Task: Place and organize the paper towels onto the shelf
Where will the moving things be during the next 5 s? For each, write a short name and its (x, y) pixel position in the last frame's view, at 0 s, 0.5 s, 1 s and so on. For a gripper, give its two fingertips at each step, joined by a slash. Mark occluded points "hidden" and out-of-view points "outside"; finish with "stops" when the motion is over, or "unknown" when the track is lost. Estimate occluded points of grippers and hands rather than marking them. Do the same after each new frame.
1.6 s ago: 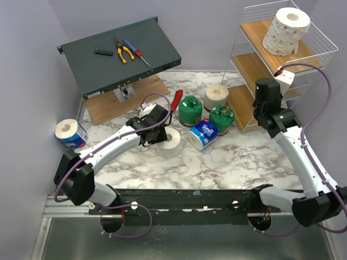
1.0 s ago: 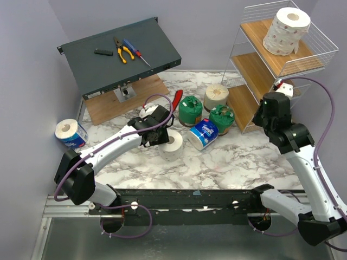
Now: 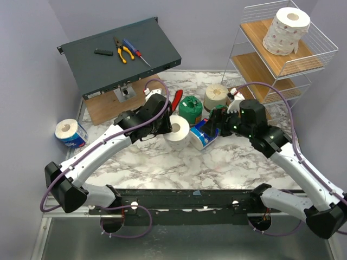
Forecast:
white dotted paper towel roll: (177, 133) (177, 143) (177, 148) (177, 148) hidden hidden hidden hidden hidden (188, 92) (225, 49)
robot's left gripper: (165, 129)/(171, 128) (166, 141)/(172, 140) (164, 145)/(178, 141) (146, 144)/(165, 137) (126, 160)/(142, 149) (125, 161)/(140, 149) (125, 161)/(140, 149) (127, 161)/(141, 149) (127, 161)/(142, 149) (127, 160)/(142, 149) (130, 157)/(145, 147)
robot's right gripper: (201, 128)/(215, 126) (201, 124)/(218, 122) (193, 132)/(210, 126) (178, 142)/(194, 132) (163, 148)/(176, 137) (163, 148)/(173, 139) (166, 151)/(176, 143) (168, 152)/(175, 146) (173, 147)/(177, 143) (184, 84)/(189, 81) (211, 30)/(218, 30)

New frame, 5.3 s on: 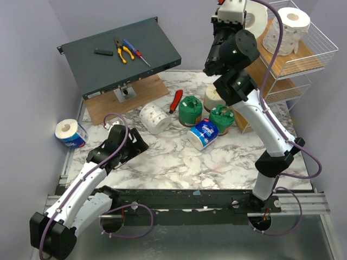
white dotted paper towel roll: (250, 21) (267, 19) (260, 18) (257, 19) (257, 20) (259, 20) (259, 20) (259, 20) stops
robot's left gripper: (132, 155)/(147, 146) (132, 156)/(148, 147) (133, 155)/(148, 146) (133, 155)/(149, 146) (133, 153)/(149, 145) (133, 154)/(149, 145) (133, 154)/(149, 145) (134, 153)/(149, 144) (142, 136)/(157, 129) (143, 137)/(158, 130) (143, 139)/(158, 132)
robot's right gripper: (232, 16)/(240, 17) (251, 9)/(258, 11) (242, 8)/(249, 10) (231, 14)/(238, 14) (245, 12)/(252, 14) (242, 11)/(257, 14) (242, 8)/(259, 11) (239, 7)/(259, 11) (251, 4)/(272, 10) outside/(275, 3) outside/(267, 3)

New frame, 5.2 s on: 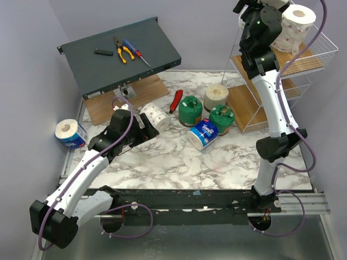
robot's left gripper: (143, 139)/(158, 133) (144, 140)/(160, 133) (145, 136)/(161, 130) (147, 133)/(162, 127) (146, 134)/(161, 128) (146, 135)/(162, 129) (146, 135)/(162, 130) (147, 135)/(162, 130) (147, 135)/(162, 130) (156, 107)/(170, 104) (179, 71)/(193, 70)
robot's right gripper: outside/(267, 2) outside (211, 19)/(238, 23) (230, 29)/(255, 37) (240, 31)/(264, 40) (247, 26)/(270, 36) (245, 20)/(268, 28) (247, 12)/(272, 20) (247, 4)/(272, 13) (263, 22)/(283, 33) (250, 61)/(269, 71)

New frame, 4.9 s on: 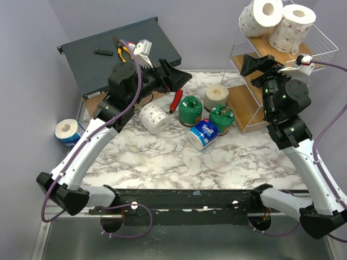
white dotted paper towel roll: (261, 17) (261, 17) (261, 17) (261, 17) (262, 17) (262, 19) (262, 23) (264, 29) (265, 35) (265, 38) (266, 38)
white dotted paper towel roll with loose flap: (292, 29) (292, 29) (292, 29) (292, 29) (293, 29) (294, 31) (295, 35) (297, 42) (299, 48) (299, 51) (300, 51)
white wire shelf with wooden tiers: (275, 69) (275, 69) (275, 69) (276, 69) (276, 69) (277, 71) (277, 76) (279, 83) (280, 88) stops
cream wrapped paper roll: (216, 97) (216, 97) (216, 97) (216, 97) (216, 97) (215, 98) (213, 99) (211, 100) stops
robot's left gripper: (176, 75)/(190, 74) (186, 73)/(200, 73) (186, 75)/(200, 75) (186, 70)/(200, 71) (188, 70)/(202, 70) (189, 68)/(203, 68) (191, 62)/(205, 62) (197, 54)/(211, 56) (202, 47)/(216, 57) (223, 40)/(236, 63) (236, 33)/(249, 58)
robot's right gripper: (246, 54)/(265, 64) (266, 77)/(285, 90) (266, 83)/(279, 91) (271, 82)/(280, 87) (275, 86)/(280, 89) (274, 88)/(274, 88) (276, 97)/(276, 97) (276, 106)/(276, 106) (279, 114)/(279, 114) (280, 118)/(280, 118) (272, 114)/(283, 119)

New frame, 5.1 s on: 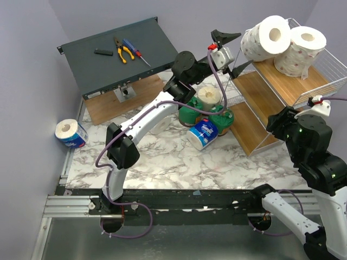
white dotted paper towel roll: (266, 38) (266, 38) (267, 40) (267, 40) (266, 39) (266, 40) (267, 40) (271, 40) stops
robot's left gripper: (238, 34)/(251, 58) (246, 31)/(260, 53) (253, 37)/(264, 54) (251, 36)/(264, 48) (239, 36)/(253, 44) (240, 41)/(253, 49) (246, 38)/(258, 46) (253, 43)/(262, 51) (261, 51)/(269, 59) (250, 59)/(260, 67) (208, 61)/(219, 72)
robot's right gripper: (270, 115)/(282, 120) (269, 119)/(281, 124) (270, 119)/(281, 124) (269, 120)/(281, 124) (269, 119)/(281, 123) (268, 122)/(280, 126) (265, 124)/(277, 128) (264, 124)/(275, 128) (263, 125)/(274, 129) (260, 124)/(273, 126) (247, 107)/(258, 106)

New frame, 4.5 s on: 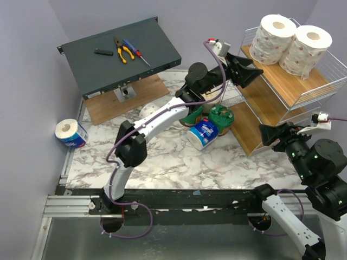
robot's left gripper: (250, 59)/(260, 67) (208, 60)/(220, 72) (182, 105)/(194, 109) (169, 115)/(182, 119) (166, 120)/(179, 123) (164, 121)/(177, 124) (160, 127)/(175, 128) (140, 136)/(156, 130) (139, 125)/(157, 120) (141, 123)/(159, 129) (147, 119)/(162, 128)
robot's right gripper: (260, 124)/(273, 126) (247, 108)/(259, 107) (245, 68)/(252, 70) (252, 56)/(258, 58) (259, 54)/(265, 57) (263, 51)/(273, 56) (185, 90)/(196, 86) (190, 132)/(200, 129) (192, 136)/(202, 134) (194, 136)/(204, 134) (201, 136)/(211, 133)

